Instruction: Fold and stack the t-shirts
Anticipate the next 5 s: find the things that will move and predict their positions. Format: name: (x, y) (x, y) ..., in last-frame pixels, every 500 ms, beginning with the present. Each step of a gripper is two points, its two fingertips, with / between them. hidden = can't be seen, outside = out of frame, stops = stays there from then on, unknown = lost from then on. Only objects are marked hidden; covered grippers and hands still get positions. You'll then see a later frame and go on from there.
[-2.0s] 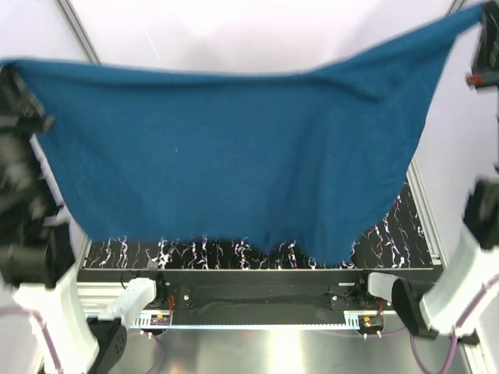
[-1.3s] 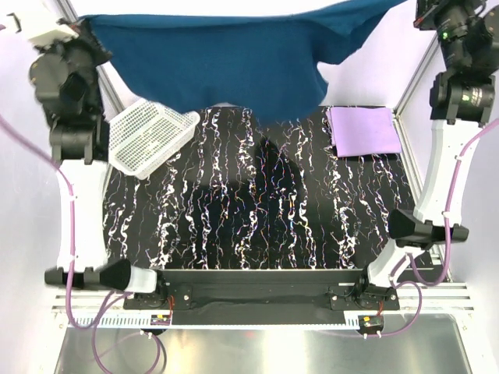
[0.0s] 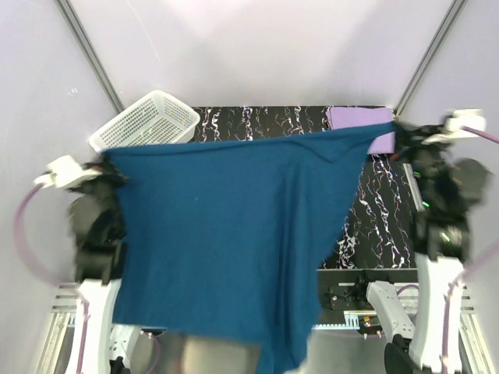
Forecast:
dark blue t-shirt: (229, 234) (245, 234) (243, 187) (230, 130) (226, 196) (231, 229) (244, 225) (244, 213) (248, 193) (255, 182) (268, 143)
robot's left gripper: (103, 154)/(103, 154) (153, 185)/(153, 185) (144, 140)/(144, 140) (71, 98)/(71, 98) (4, 163)/(4, 163) (82, 142)/(82, 142) (144, 179)/(144, 179) (155, 149)/(155, 149) (161, 146)/(161, 146) (166, 144)/(166, 144) (159, 96)/(159, 96)
robot's right gripper: (394, 120)/(394, 120) (350, 153)/(350, 153) (358, 105)/(358, 105) (407, 46)/(407, 46) (455, 123)/(455, 123) (404, 117)/(404, 117) (352, 149)/(352, 149) (334, 125)/(334, 125) (333, 106)/(333, 106) (340, 103)/(340, 103) (394, 45)/(394, 45)

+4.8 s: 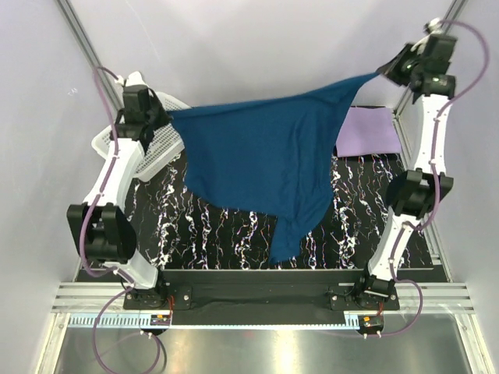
dark blue t-shirt: (267, 158) (270, 111) (288, 158) (266, 206) (240, 190) (241, 159) (222, 153) (220, 208) (241, 218) (243, 140) (232, 116)
robot's left gripper: (165, 114)/(165, 114) (111, 71)/(111, 71) (52, 130)/(52, 130) (144, 165)/(144, 165) (159, 183)/(159, 183) (147, 131)/(147, 131) (67, 105)/(67, 105) (6, 154)/(6, 154) (63, 113)/(63, 113) (127, 64)/(127, 64) (75, 70)/(75, 70)
robot's right gripper: (380, 68)/(380, 68) outside outside (384, 102)/(384, 102) (354, 142)/(354, 142) (367, 80)/(367, 80) (407, 61)/(407, 61) (450, 137)/(450, 137) (420, 88)/(420, 88) (395, 42)/(395, 42) (423, 42)/(423, 42)

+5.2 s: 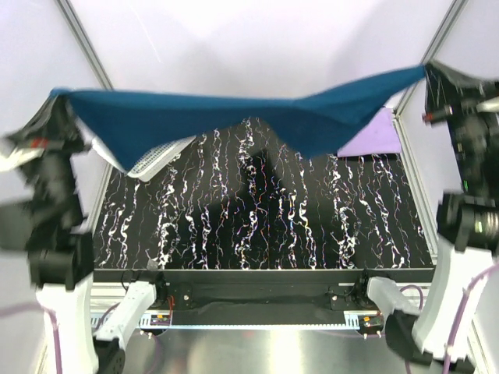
dark blue t-shirt: (226, 118) (234, 250) (250, 247) (256, 223) (254, 217) (253, 213) (252, 218) stops
white plastic basket: (147, 136) (147, 136) (147, 136) (147, 136) (147, 136) (148, 137) (151, 140) (157, 146) (157, 146) (155, 143) (147, 130)
robot's left gripper: (56, 91)/(56, 91) (13, 163)/(13, 163) (114, 147)/(114, 147) (162, 167)/(162, 167) (167, 143)/(167, 143) (165, 148)/(165, 148) (167, 157)/(167, 157) (161, 159)/(161, 159) (178, 165)/(178, 165) (182, 175)/(182, 175) (173, 159)/(173, 159)
robot's right gripper: (431, 60)/(431, 60) (474, 159)/(474, 159) (391, 132)/(391, 132) (356, 140)/(356, 140) (343, 122)/(343, 122) (340, 129)/(340, 129) (336, 156)/(336, 156) (333, 156)/(333, 156) (331, 161)/(331, 161) stops

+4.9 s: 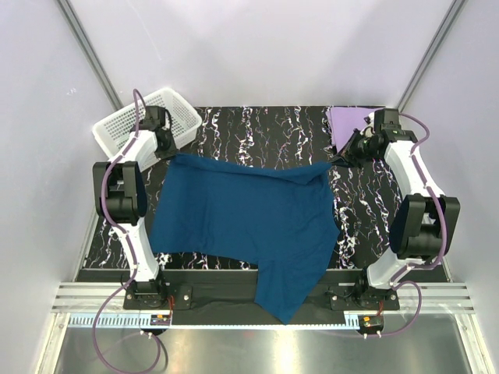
robot's left gripper: (173, 159)/(173, 159) (171, 162)/(171, 162) (161, 170)/(161, 170) (162, 177)/(162, 177) (163, 186)/(163, 186) (161, 183)/(161, 183) (161, 186)/(161, 186) (162, 188)/(162, 188) stops
robot's right gripper: (329, 162)/(329, 162) (327, 163)/(327, 163) (329, 180)/(329, 180) (330, 195)/(330, 195) (332, 199)/(332, 199) (330, 210)/(330, 210) (329, 213)/(329, 213) (328, 215)/(328, 215) (327, 206)/(327, 206) (323, 218)/(323, 218) (320, 230)/(320, 230)

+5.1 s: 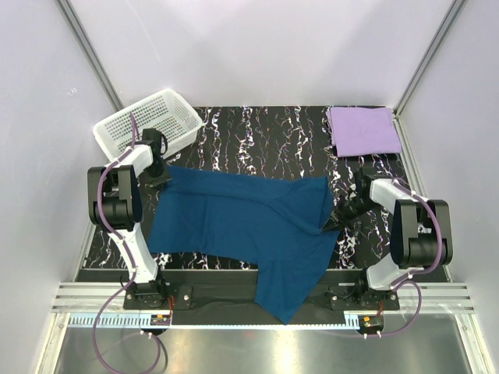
robot's left gripper: (162, 191)/(162, 191) (154, 190)/(168, 185) (170, 174)/(175, 171) (180, 175)/(182, 174) (176, 177)/(184, 173) (182, 177)/(195, 172) (204, 201)/(217, 198) (209, 200)/(221, 199) (214, 196)/(225, 195) (192, 191)/(199, 188) (193, 196)/(199, 193)
robot's right gripper: (320, 231)/(320, 231) (317, 186)/(333, 200) (319, 172)/(328, 181) (326, 178)/(326, 178) (327, 168)/(337, 175) (299, 186)/(313, 188) (291, 223)/(304, 221) (294, 202)/(308, 201) (288, 200)/(292, 199) (292, 211)/(300, 208) (294, 217)/(300, 214)

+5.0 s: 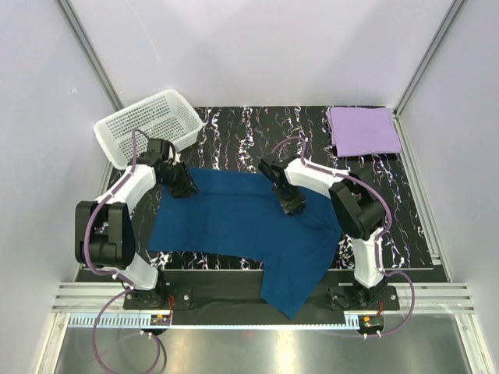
robot's right gripper: (294, 217)/(300, 214) (297, 210)/(298, 210) (305, 196)/(307, 196) (308, 184)/(320, 181) (299, 200)/(308, 200) (300, 199)/(308, 199) (304, 196)/(306, 196) (298, 198)/(298, 198) (287, 210)/(288, 210) (276, 217)/(282, 218) (301, 188)/(311, 193)

